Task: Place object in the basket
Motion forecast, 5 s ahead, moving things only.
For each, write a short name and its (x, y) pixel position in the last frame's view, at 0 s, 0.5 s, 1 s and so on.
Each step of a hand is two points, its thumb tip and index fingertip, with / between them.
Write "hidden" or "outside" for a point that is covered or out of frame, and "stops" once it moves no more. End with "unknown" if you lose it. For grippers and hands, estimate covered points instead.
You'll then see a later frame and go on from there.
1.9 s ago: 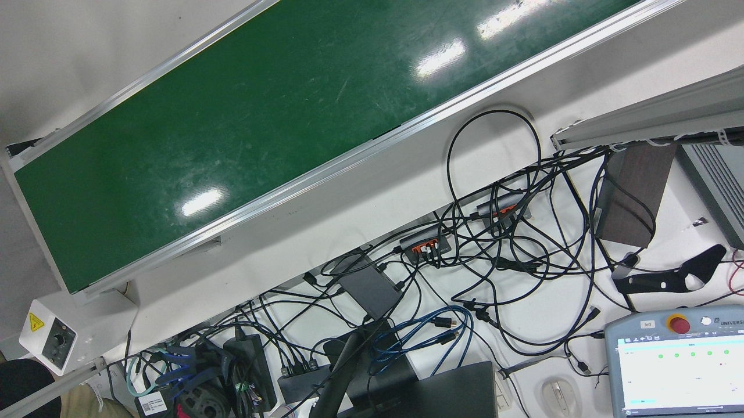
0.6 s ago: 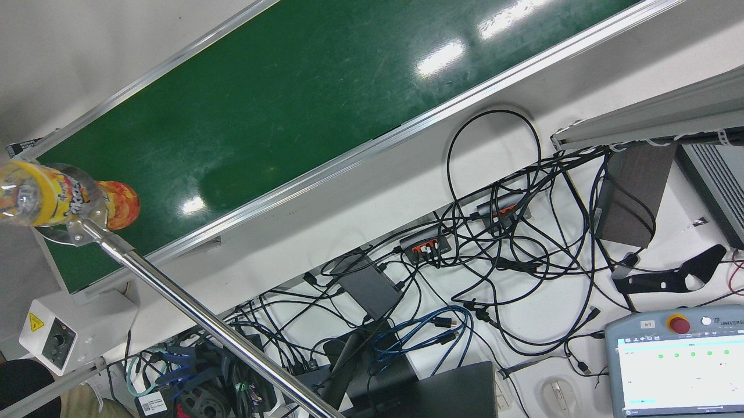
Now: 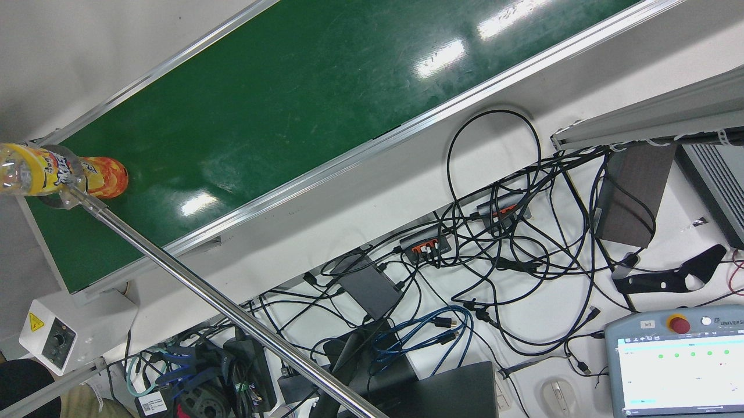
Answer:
plastic bottle with yellow cap and label: (49, 172) (64, 176) (78, 181) (92, 180) (105, 172) (117, 164) (129, 157) (141, 149) (154, 140) (167, 132) (181, 124)
long metal grabber tool: (198, 282) (185, 317) (172, 351) (165, 369) hidden hidden hidden hidden hidden hidden hidden

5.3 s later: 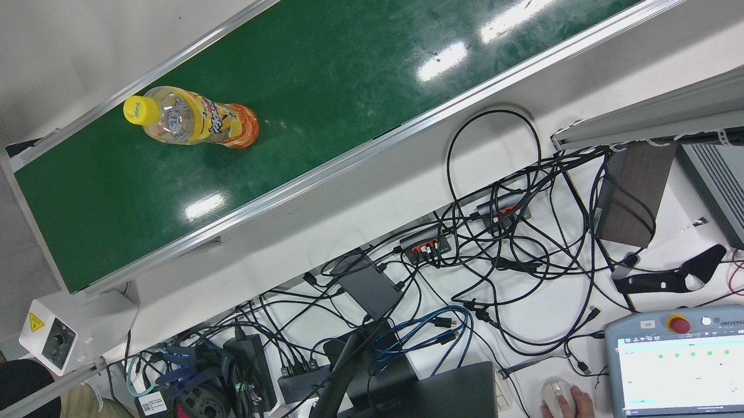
plastic bottle with yellow cap and label: (191, 118) (205, 110) (220, 101) (235, 92) (249, 84) (263, 75) (279, 66) (294, 57) (311, 48) (327, 41) (344, 33)

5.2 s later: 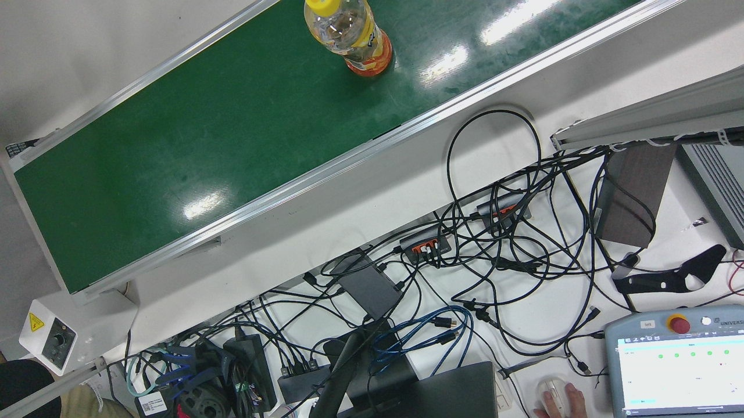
plastic bottle with yellow cap and label: (350, 30) (368, 22) (387, 13) (404, 6) (422, 1) (439, 2) (457, 2) (474, 2) (490, 1) (503, 0) hidden
human hand: (536, 410)/(545, 392) (539, 408)/(551, 394) (543, 407)/(557, 396) (545, 406)/(560, 394) (546, 406)/(561, 394) (550, 411)/(565, 400) (553, 415)/(569, 407) (546, 411)/(559, 399) (543, 407)/(556, 395) (544, 405)/(560, 396) outside

